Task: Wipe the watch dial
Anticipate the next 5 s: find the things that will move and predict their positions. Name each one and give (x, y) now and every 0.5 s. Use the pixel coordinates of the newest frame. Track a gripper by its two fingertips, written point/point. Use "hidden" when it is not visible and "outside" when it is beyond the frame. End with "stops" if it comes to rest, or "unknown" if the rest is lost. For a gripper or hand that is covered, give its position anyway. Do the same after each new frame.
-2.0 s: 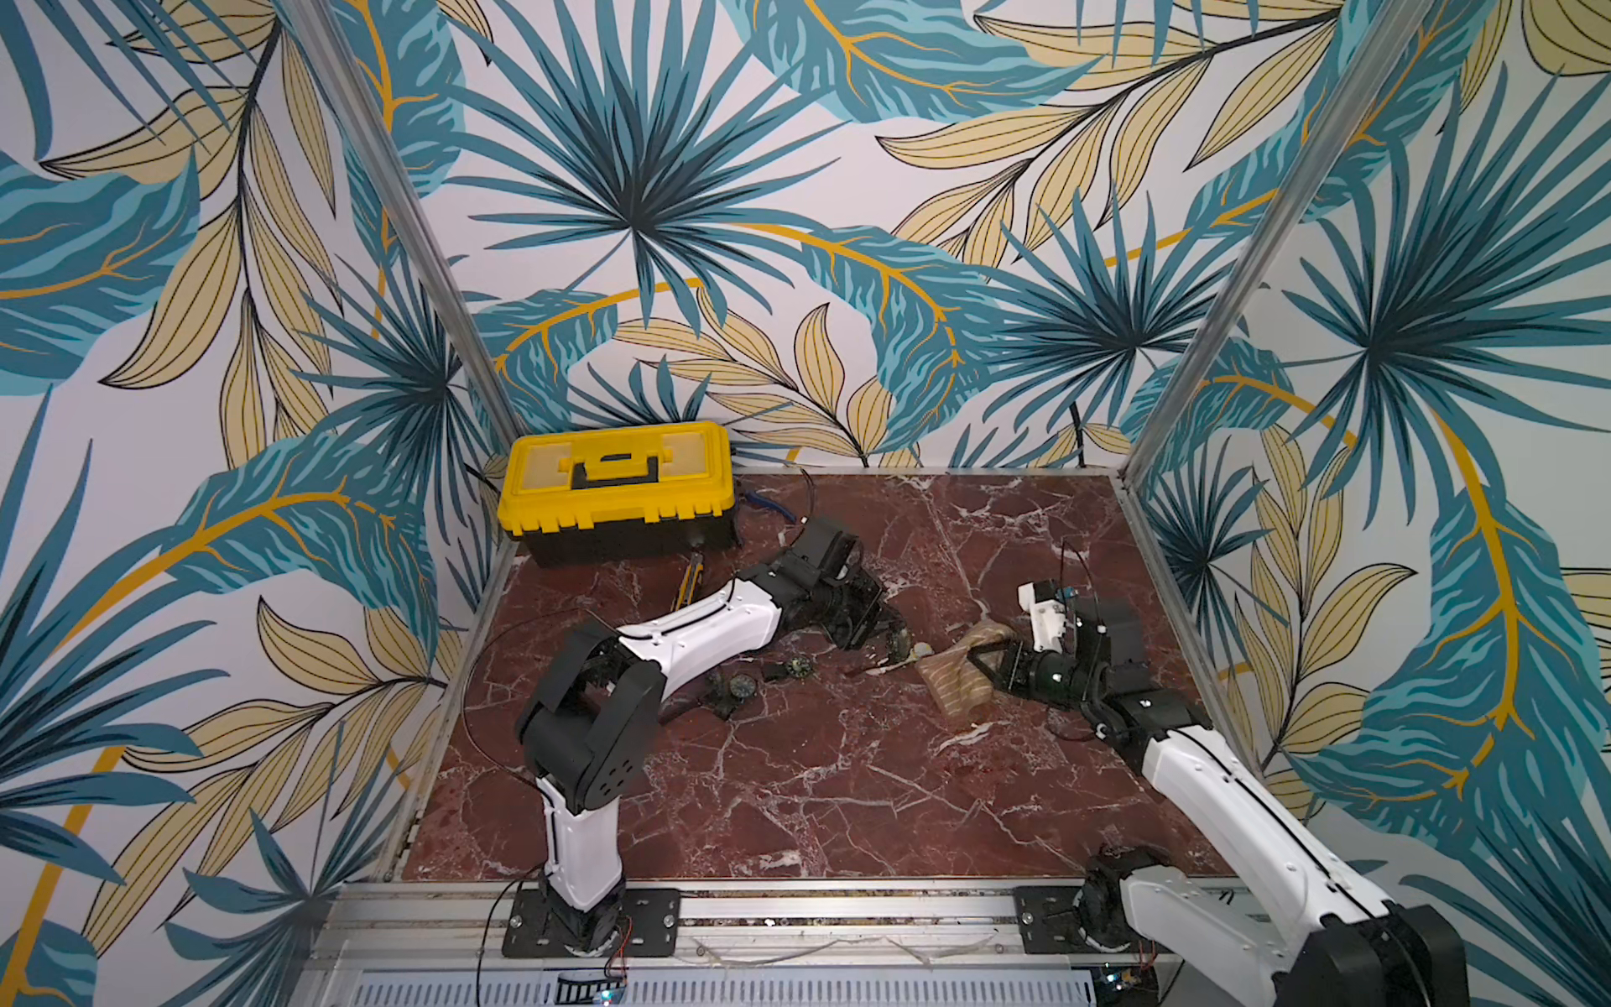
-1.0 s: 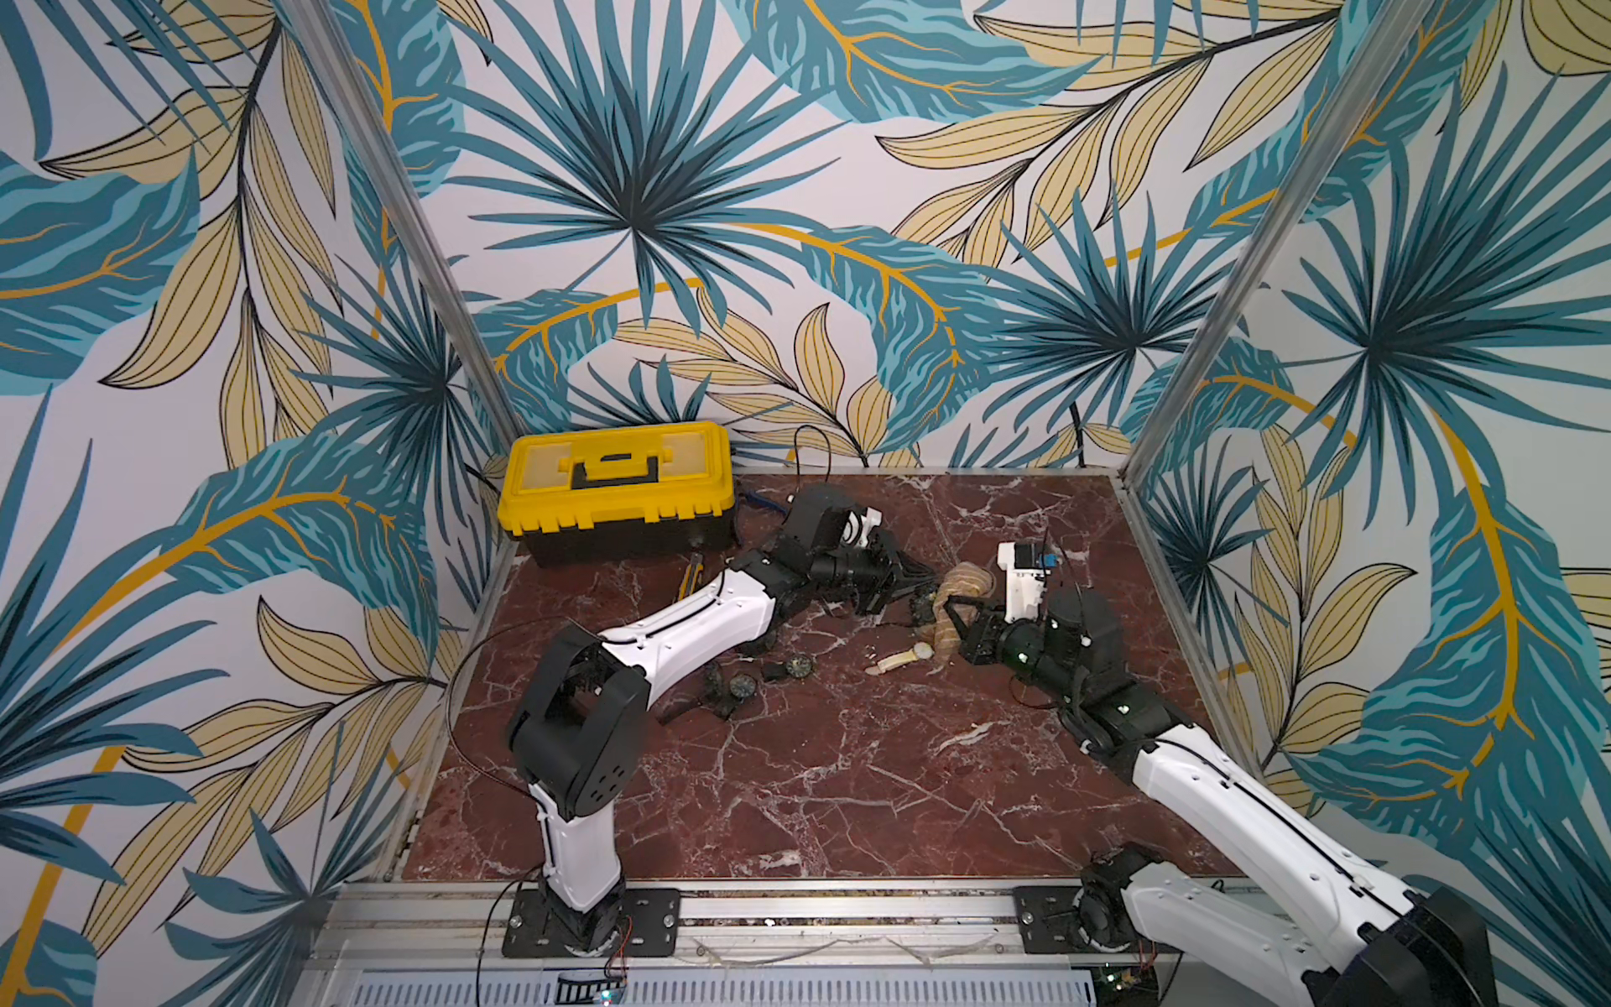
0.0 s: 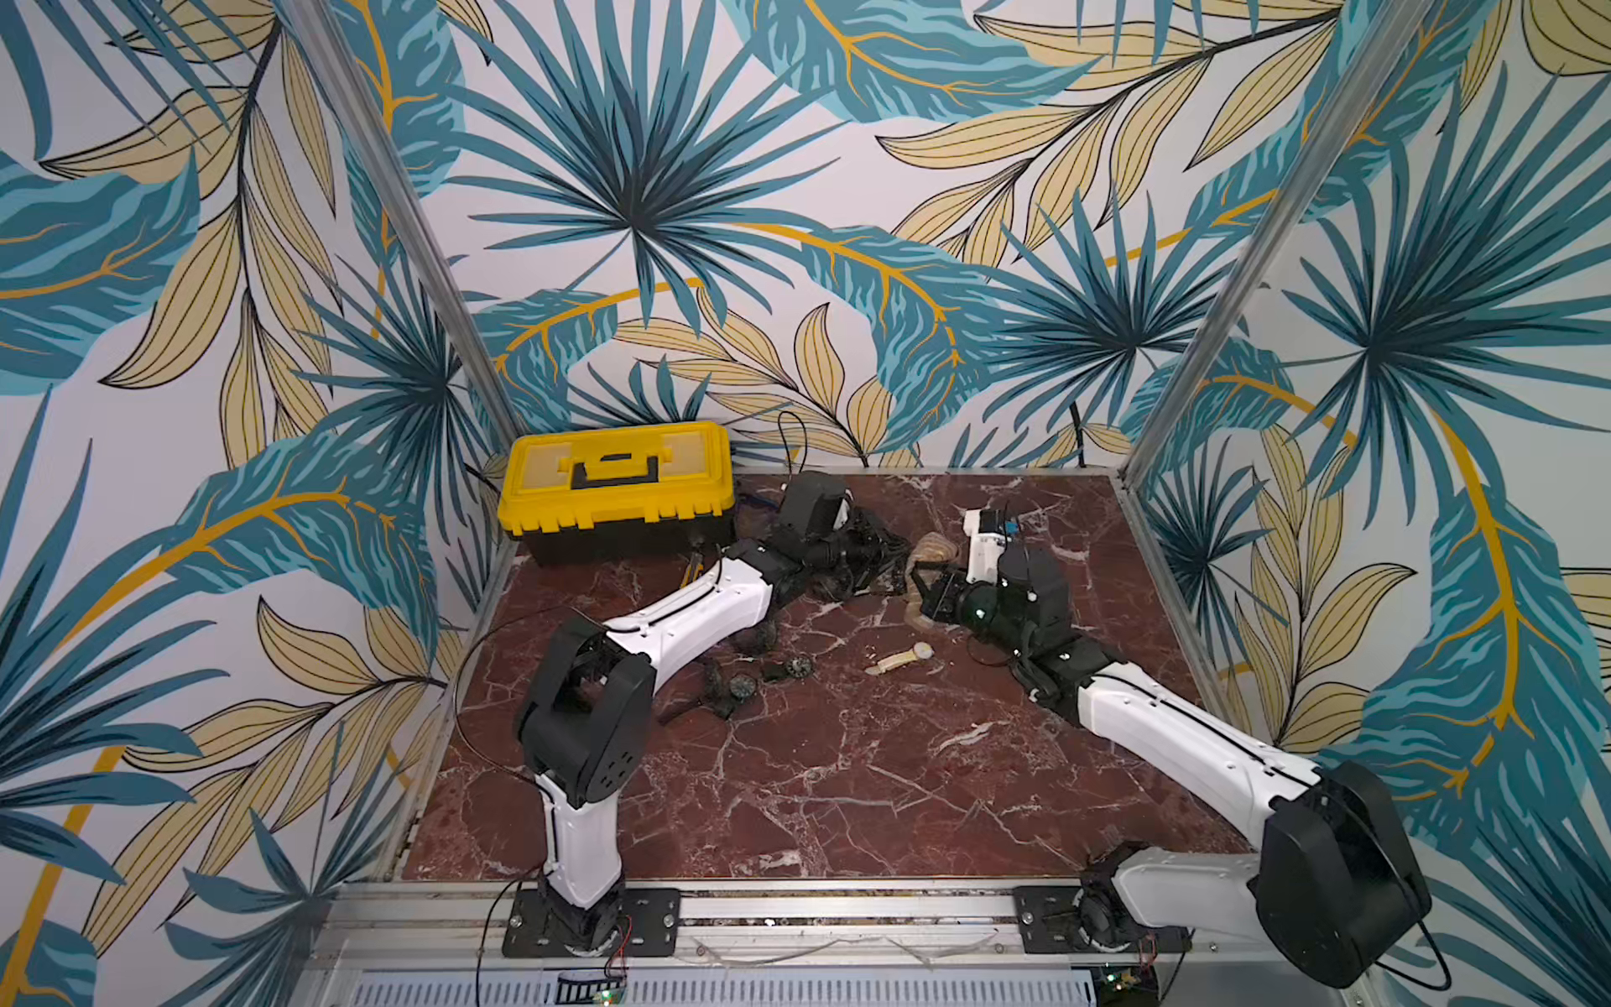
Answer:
brown cloth: (931, 577) (917, 590) (914, 604) (914, 590) (914, 577) (904, 599) (905, 625) (952, 606) (993, 660) (1013, 677) (1014, 684)
robot's right gripper: (907, 572)/(909, 572) (893, 589)/(895, 589) (908, 595)/(911, 595) (923, 580)/(926, 581) (901, 569)/(903, 569) (886, 596)/(888, 596) (904, 610)/(907, 610) (955, 579)/(958, 579) (997, 642)/(1013, 650) (1029, 631)/(1073, 655) (987, 658)/(1030, 663)

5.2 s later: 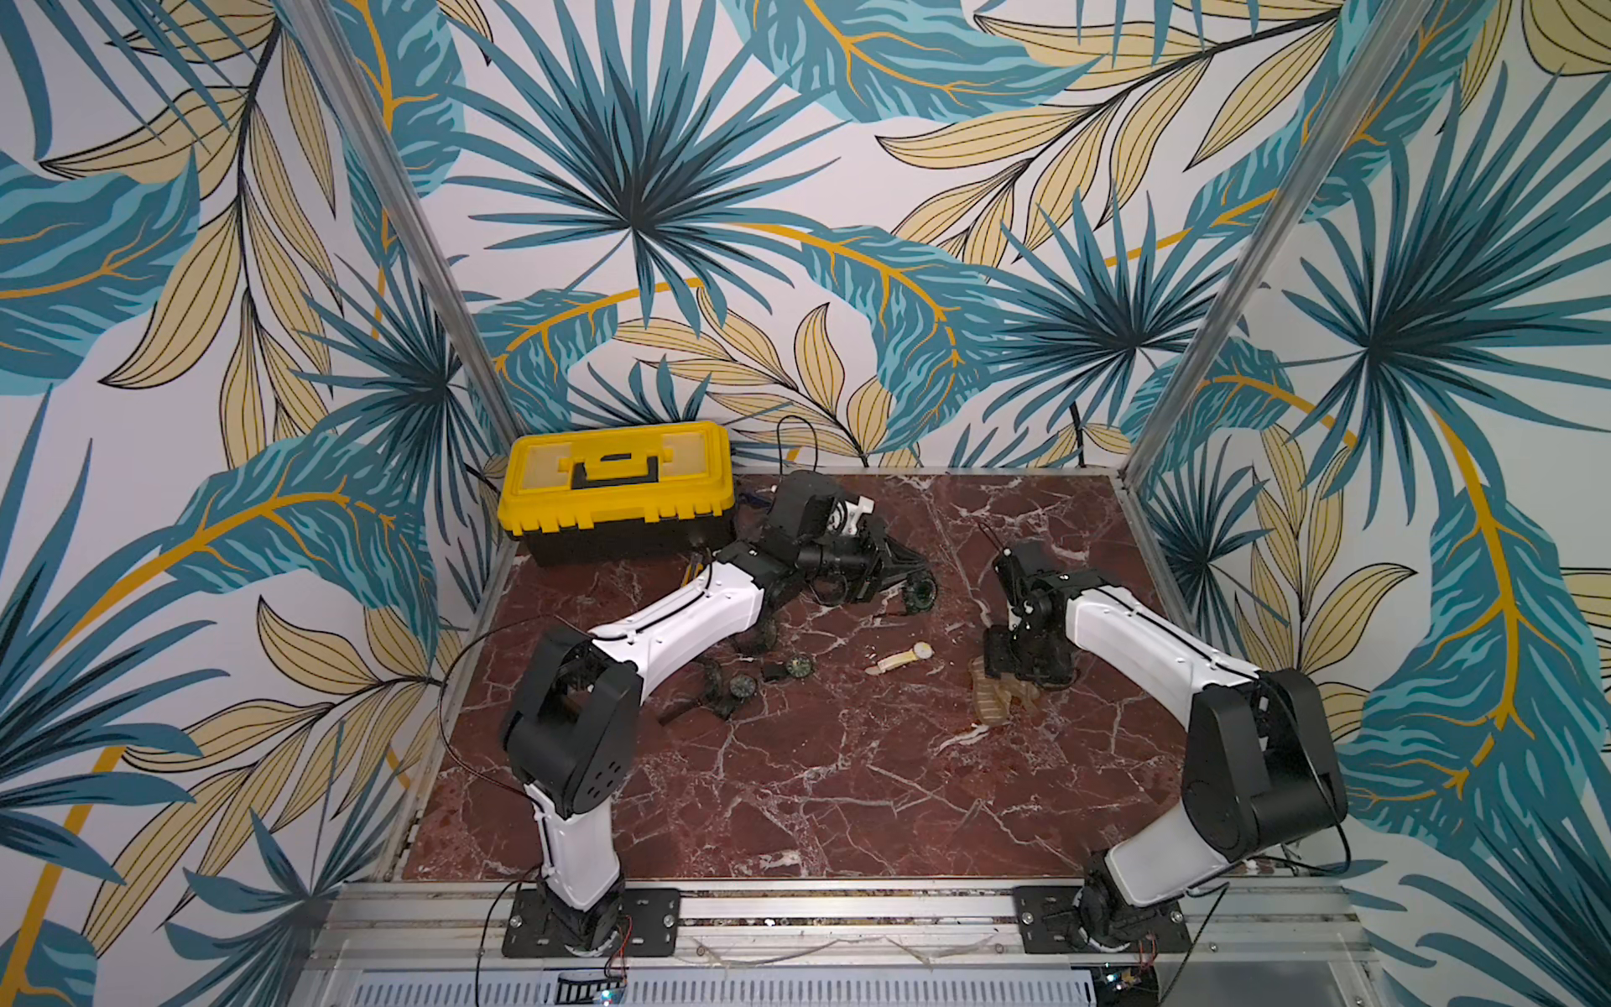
brown cloth: (1012, 687) (997, 676) (987, 672) (969, 652) (964, 655) (959, 647) (955, 648) (952, 649) (953, 643) stops
black watch: (916, 589) (916, 589) (927, 595) (946, 607) (944, 604) (934, 597) (930, 591) (926, 587) stops
robot's left gripper: (925, 562)/(927, 559) (925, 562)/(926, 559) (930, 565)/(932, 563) (958, 583)/(960, 581) (960, 582)/(962, 580) (951, 573)/(953, 571) (946, 579)/(948, 577) (948, 567)/(950, 565) (949, 561)/(951, 559) (948, 575)/(950, 573) (956, 557)/(958, 555)
robot's right gripper: (992, 672)/(1035, 676) (1005, 681)/(1013, 682) (998, 652)/(998, 652) (984, 624)/(984, 624) (946, 624)/(946, 624) (944, 613)/(944, 613) (926, 626)/(927, 626) (932, 603)/(932, 603) (942, 601)/(942, 601) (918, 626)/(919, 626) (925, 606)/(926, 606)

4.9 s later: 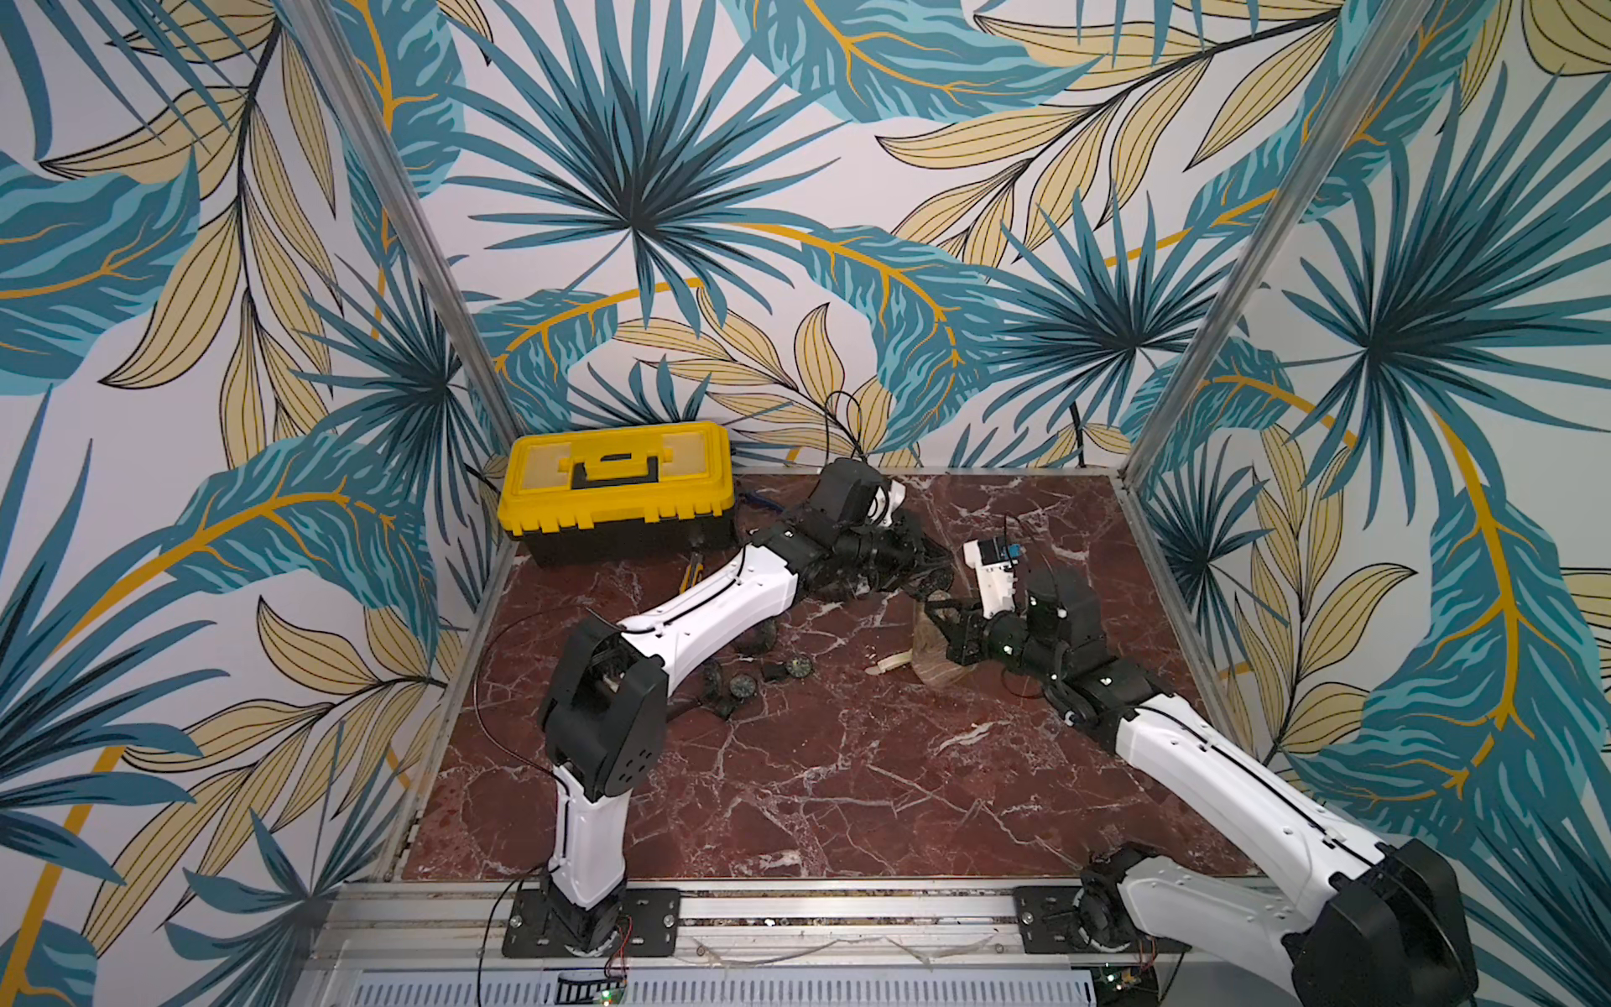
brown cloth: (944, 637) (951, 633) (958, 630) (991, 635) (1000, 643) (952, 653) (997, 646) (1036, 644) stops
black watch: (931, 574) (930, 583) (929, 592) (935, 602) (941, 607) (940, 598) (927, 600) (910, 601) (904, 597) stops
robot's left gripper: (955, 561)/(957, 559) (958, 554)/(960, 552) (959, 578)/(961, 576) (962, 593)/(964, 591) (962, 588)/(964, 586) (961, 583)/(963, 581) (948, 581)/(950, 579) (921, 584)/(924, 582) (918, 584)/(920, 581) (903, 592)/(919, 574) (890, 590)/(915, 567)
robot's right gripper: (925, 610)/(926, 610) (926, 602)/(926, 602) (933, 586)/(933, 586) (970, 575)/(971, 575) (981, 619)/(981, 619) (944, 615)/(944, 615) (979, 597)/(980, 597) (1044, 604)/(1045, 604) (1037, 610)/(1038, 610) (1034, 609)/(1034, 609) (1046, 610)/(1047, 610)

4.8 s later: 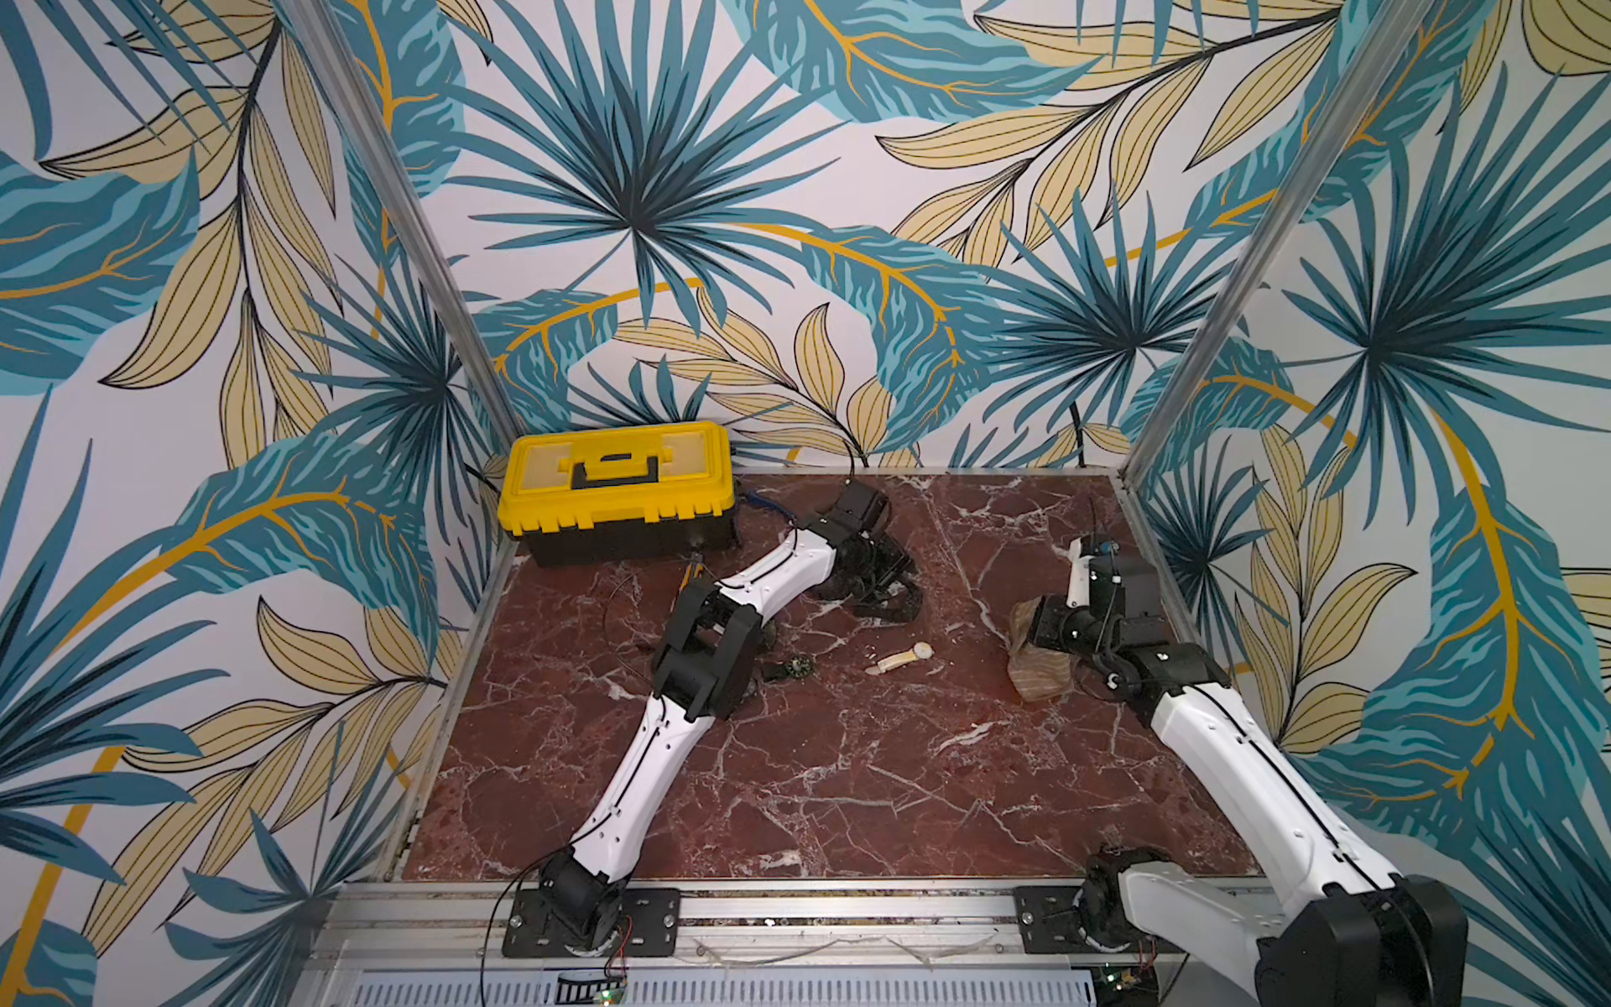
brown cloth: (1037, 652) (1040, 660) (1030, 667) (1019, 672) (1000, 676) (982, 680) (989, 685) stops
robot's left gripper: (896, 592)/(918, 569) (878, 606)/(907, 583) (865, 671)/(881, 657) (871, 669)/(879, 662) (878, 672)/(878, 672) (879, 673)/(880, 673) (880, 678)/(880, 677) stops
robot's right gripper: (1040, 609)/(1041, 609) (1042, 621)/(1042, 621) (1035, 632)/(1036, 633) (1026, 638)/(1027, 638) (993, 631)/(994, 631) (942, 635)/(943, 635) (927, 662)/(927, 662) (934, 661)/(934, 661) (934, 648)/(969, 647) (943, 666)/(968, 665) (948, 660)/(950, 660)

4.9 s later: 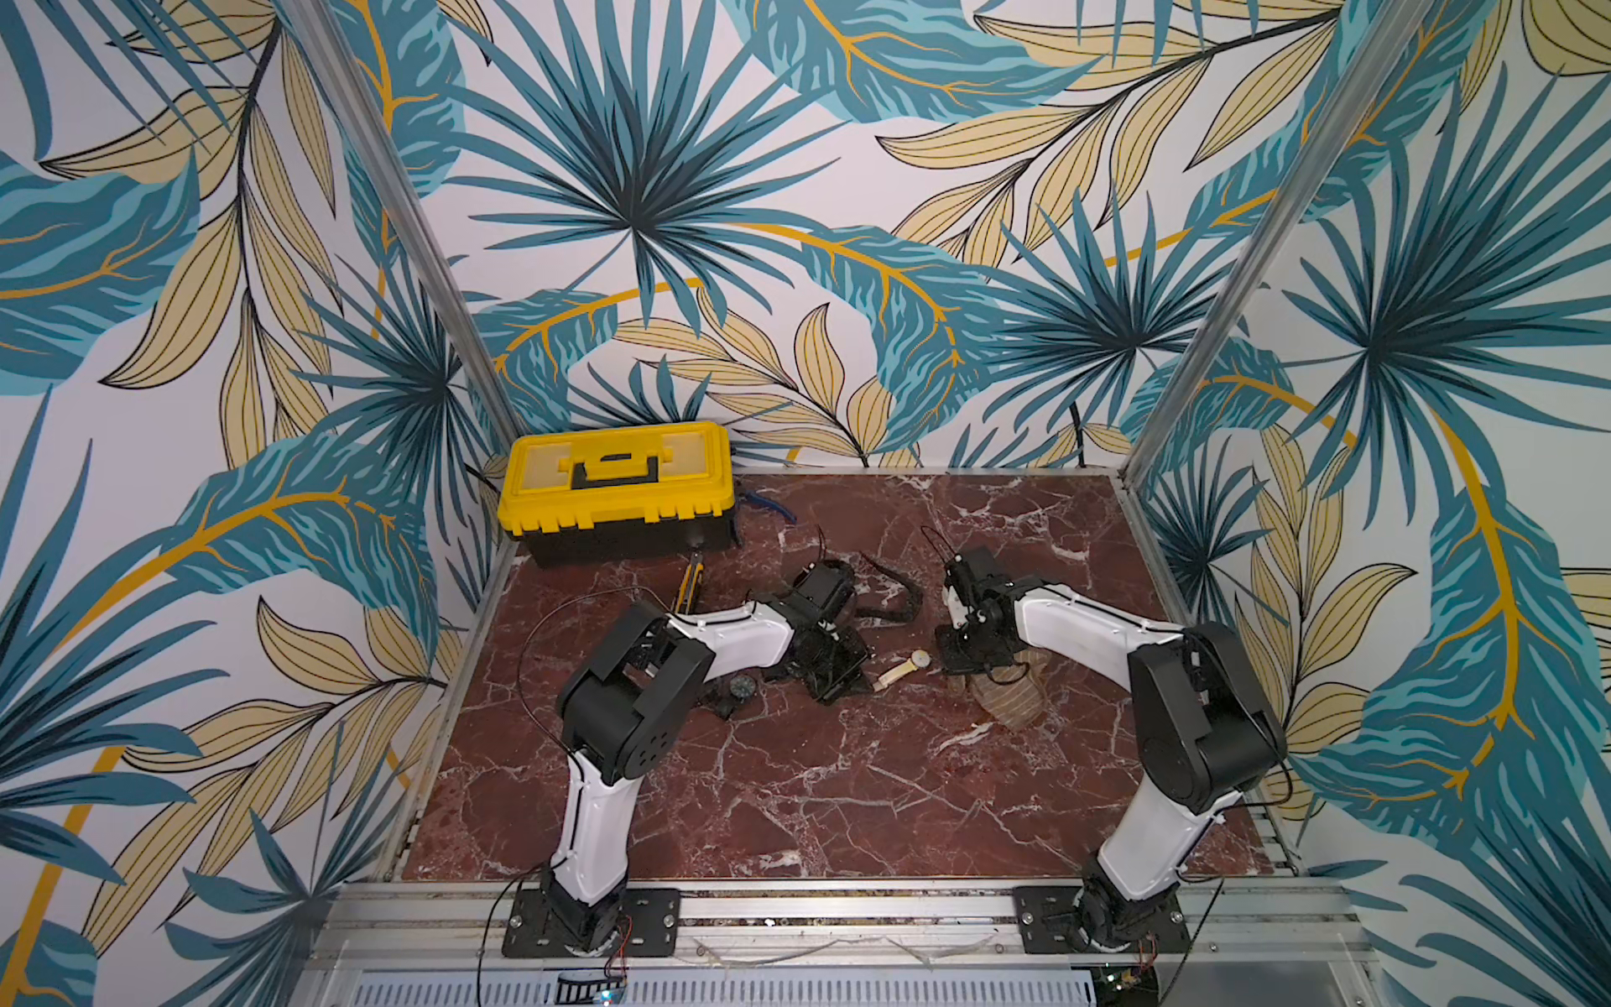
brown cloth: (1002, 685) (967, 677) (969, 677) (982, 681) (977, 681) (989, 682) (972, 680) (999, 685) (987, 681) stops
robot's right gripper: (953, 665)/(955, 665) (919, 646)/(920, 645) (926, 661)/(927, 661) (944, 654)/(945, 654) (919, 666)/(920, 666) (943, 661)/(944, 661) (921, 673)/(922, 673) (952, 663)/(953, 663) (921, 666)/(923, 666) (961, 661)/(962, 661) (921, 683)/(923, 683)

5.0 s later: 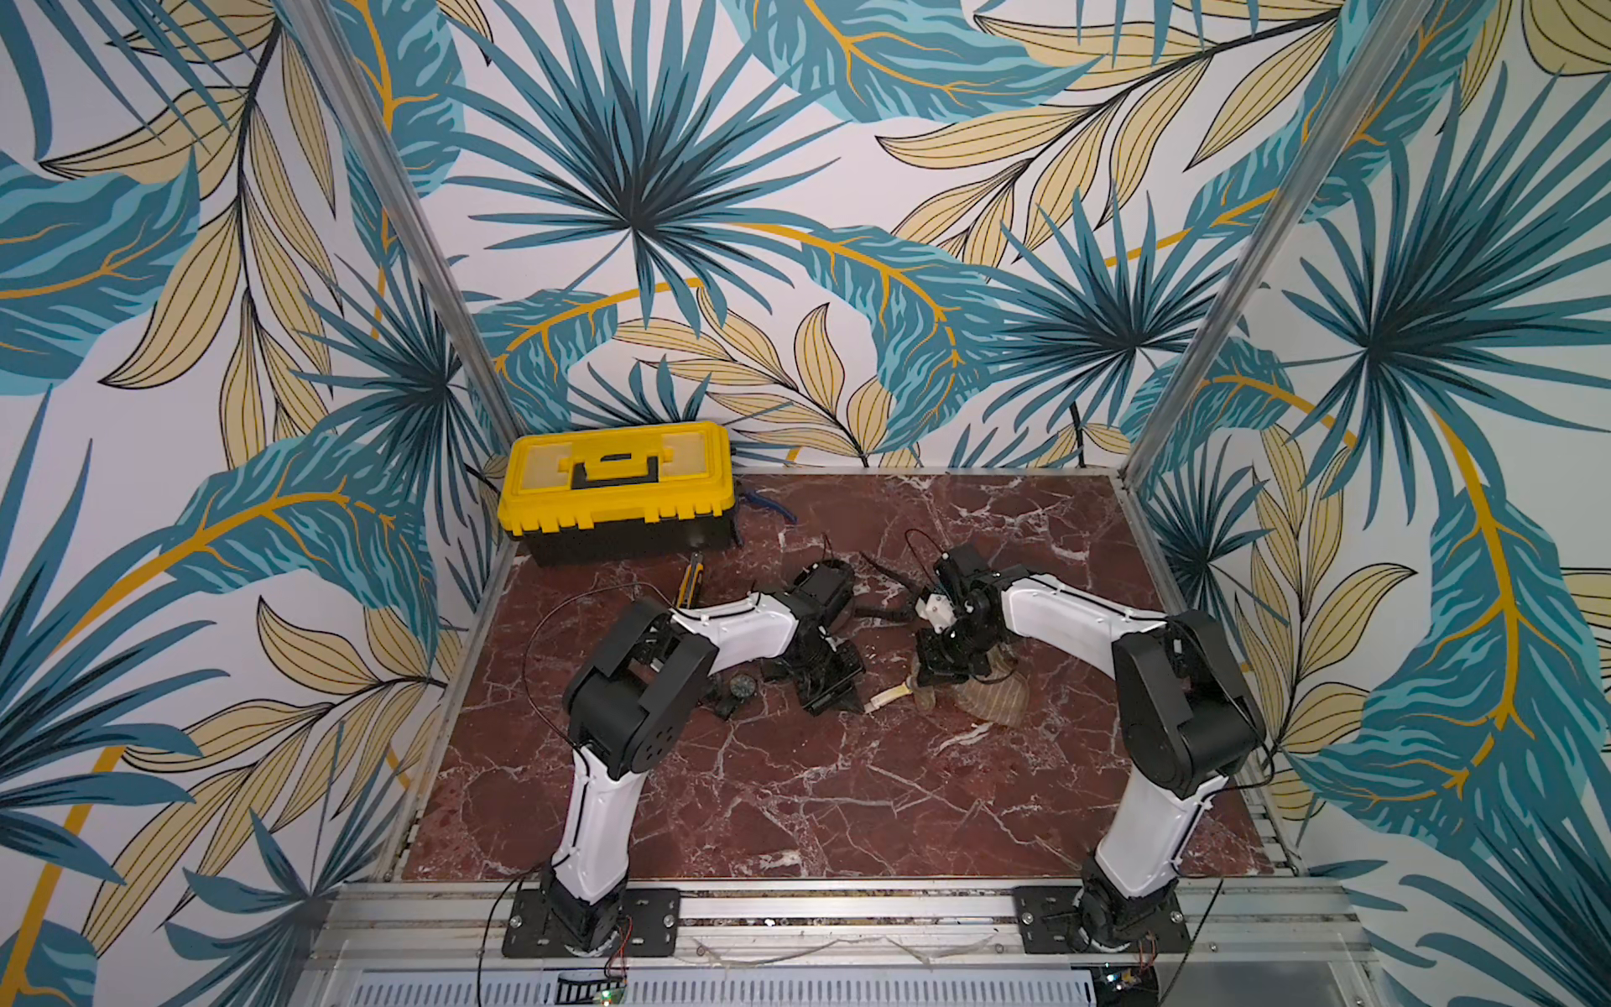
brown cloth: (984, 685) (1006, 691) (1018, 692) stops
cream-strapped watch: (894, 692) (900, 686) (921, 652) stops
robot's left gripper: (864, 709)/(865, 709) (866, 705)/(866, 705) (891, 658)/(891, 658) (884, 657)/(906, 644) (877, 656)/(895, 647) (888, 656)/(888, 655) (889, 661)/(900, 655) (888, 664)/(918, 648) (870, 645)/(905, 627) (774, 669)/(803, 651) (756, 667)/(779, 654)
robot's right gripper: (921, 683)/(923, 683) (971, 665)/(972, 665) (996, 656)/(998, 656) (999, 661)/(1000, 661) (1000, 661)/(1001, 661) (988, 665)/(990, 666) (965, 668)/(966, 668) (955, 667)/(956, 667) (965, 655)/(966, 656) (986, 671)/(988, 671) (990, 675)/(991, 675)

